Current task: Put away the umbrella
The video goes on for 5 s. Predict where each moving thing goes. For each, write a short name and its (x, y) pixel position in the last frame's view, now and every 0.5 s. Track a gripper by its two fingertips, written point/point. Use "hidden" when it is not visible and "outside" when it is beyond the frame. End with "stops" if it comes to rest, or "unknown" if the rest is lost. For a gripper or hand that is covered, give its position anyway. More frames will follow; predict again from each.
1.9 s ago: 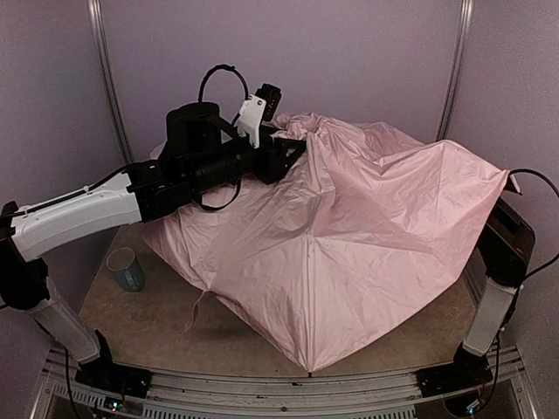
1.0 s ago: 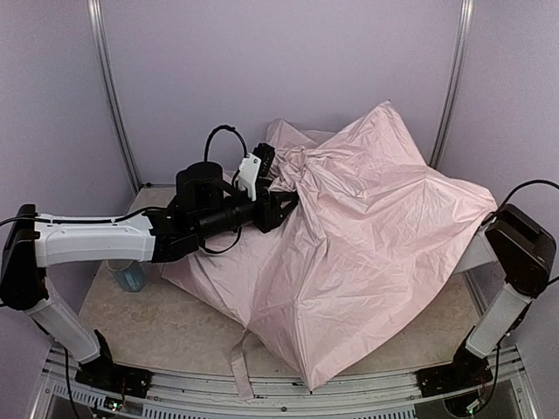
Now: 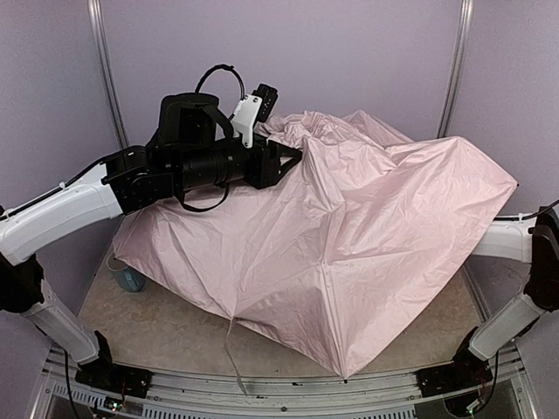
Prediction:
pink folding umbrella: (316, 232) (312, 235) (299, 240) (289, 246) (292, 257) (295, 268) (293, 274) (293, 257) (297, 228) (281, 279) (292, 294)
left gripper: (306, 154)/(297, 144) (317, 179)/(310, 168) (313, 178)/(306, 168) (307, 176)/(300, 165) (302, 192)/(293, 174) (297, 208)/(286, 184) (294, 220)/(282, 192) (298, 200)/(286, 176) (292, 156)/(279, 141) (286, 241)/(277, 230) (283, 247)/(274, 234)
right gripper: (349, 249)/(349, 238) (330, 268)/(330, 257) (328, 273)/(328, 262) (329, 271)/(328, 259) (335, 249)/(329, 225) (342, 226)/(331, 192) (340, 225)/(328, 181) (317, 214)/(314, 187) (313, 172)/(312, 152) (299, 261)/(297, 249) (298, 255)/(298, 246)

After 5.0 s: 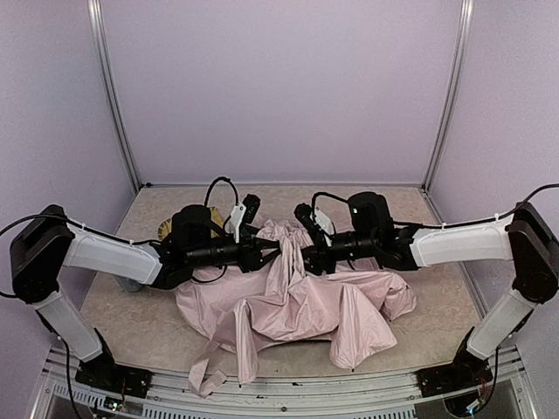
pink folding umbrella: (293, 295) (321, 284) (347, 276) (373, 217) (360, 215) (309, 271) (287, 292) (295, 283) (305, 260) (310, 231) (293, 270)
left gripper: (283, 247)/(273, 234) (304, 238)/(287, 217) (286, 237)/(266, 213) (263, 221)/(240, 201) (253, 214)/(228, 197) (258, 215)/(232, 199) (291, 246)/(287, 240) (294, 242)/(291, 237) (287, 219)/(284, 215) (281, 189)/(278, 185) (293, 222)/(289, 217)
right gripper: (298, 254)/(298, 244) (321, 233)/(321, 223) (344, 231)/(344, 223) (370, 175)/(371, 167) (357, 175)/(360, 164) (309, 224)/(318, 195) (328, 213)/(349, 189) (344, 227)/(356, 216) (365, 219)/(371, 202) (354, 223)/(358, 183) (298, 257)/(304, 220)

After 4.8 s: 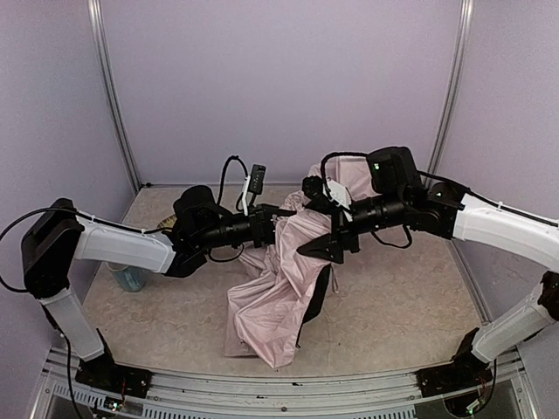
pink folding umbrella: (295, 265) (289, 280) (282, 289) (277, 289) (273, 291) (272, 292) (272, 292) (279, 294) (283, 306) (283, 310) (288, 306)
left gripper: (296, 214)/(293, 210) (285, 239)/(282, 231) (276, 252)/(274, 242) (272, 250)/(269, 240) (267, 252)/(264, 243) (278, 253)/(274, 243) (276, 299)/(282, 284) (278, 316)/(286, 304) (289, 276)/(292, 268) (285, 261)/(287, 252) (294, 251)/(297, 243)
right gripper: (296, 251)/(304, 208) (303, 272)/(304, 247) (307, 281)/(305, 268) (300, 265)/(304, 257) (292, 257)/(292, 249) (291, 256)/(289, 248) (293, 258)/(292, 251) (298, 266)/(296, 258) (302, 265)/(300, 256) (303, 252)/(302, 243) (316, 249)/(315, 241)

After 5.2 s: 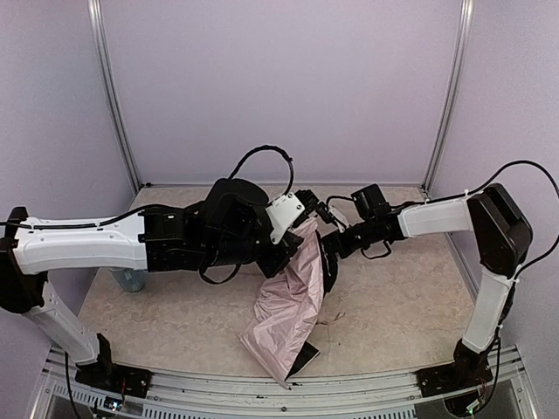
pink folding umbrella: (290, 304) (291, 293) (292, 301) (291, 304) (289, 297) (288, 276) (288, 278) (288, 280) (288, 281) (288, 283) (285, 285)
left gripper: (299, 247)/(301, 239) (288, 224)/(291, 217) (284, 245)/(287, 239) (284, 257)/(287, 250) (282, 263)/(285, 257) (277, 265)/(280, 260) (276, 262)/(277, 256) (266, 242)/(263, 237) (277, 244)/(276, 240) (301, 278)/(304, 271) (283, 276)/(288, 269)
right gripper: (321, 248)/(320, 240) (314, 263)/(313, 255) (332, 256)/(332, 249) (306, 324)/(307, 303) (298, 313)/(298, 300) (308, 256)/(307, 248) (309, 274)/(308, 265) (311, 282)/(309, 273) (311, 281)/(309, 273) (310, 283)/(307, 276) (301, 282)/(299, 274)

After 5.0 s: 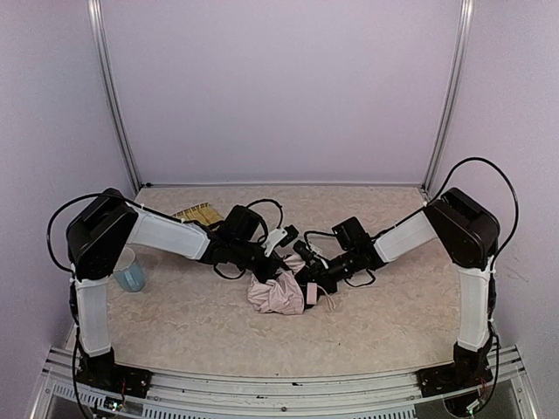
pink folding umbrella: (285, 285) (287, 285) (287, 284) (285, 281) (279, 281) (272, 281) (272, 281) (275, 281) (282, 284) (285, 283) (287, 281)
left gripper: (283, 276)/(288, 269) (279, 275)/(286, 269) (279, 276)/(285, 270) (273, 272)/(279, 266) (269, 265)/(261, 248) (265, 258)/(243, 231) (265, 277)/(263, 263) (262, 271)/(265, 262) (269, 266)/(271, 259) (276, 258)/(273, 246) (283, 250)/(273, 231)
right gripper: (300, 282)/(298, 274) (323, 284)/(327, 277) (288, 297)/(292, 276) (279, 293)/(282, 279) (282, 297)/(285, 283) (285, 302)/(287, 288) (286, 303)/(287, 289) (293, 282)/(276, 245) (284, 270)/(278, 260) (289, 265)/(286, 262) (298, 263)/(295, 259)

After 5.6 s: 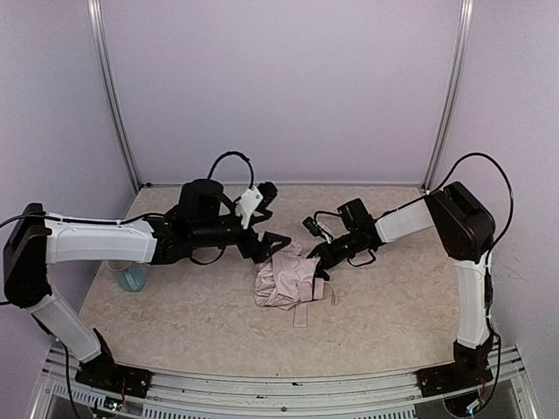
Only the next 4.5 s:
pink folding umbrella: (290, 278) (291, 280) (294, 276) (297, 269) (281, 240) (283, 203) (289, 193) (291, 187) (285, 202) (292, 233)
left gripper: (291, 240)/(273, 214) (284, 286)/(287, 265) (284, 295)/(294, 278) (289, 283)/(295, 270) (277, 253)/(283, 243) (277, 218)/(281, 207) (278, 208)/(282, 197) (275, 204)/(280, 193) (272, 218)/(276, 208) (282, 249)/(287, 239)
right gripper: (308, 261)/(306, 257) (310, 260)/(307, 255) (321, 251)/(319, 247) (338, 238)/(337, 233) (331, 254)/(330, 250) (312, 256)/(315, 239) (306, 259)/(308, 244) (304, 259)/(303, 253) (314, 259)/(314, 245) (323, 234)/(326, 217)

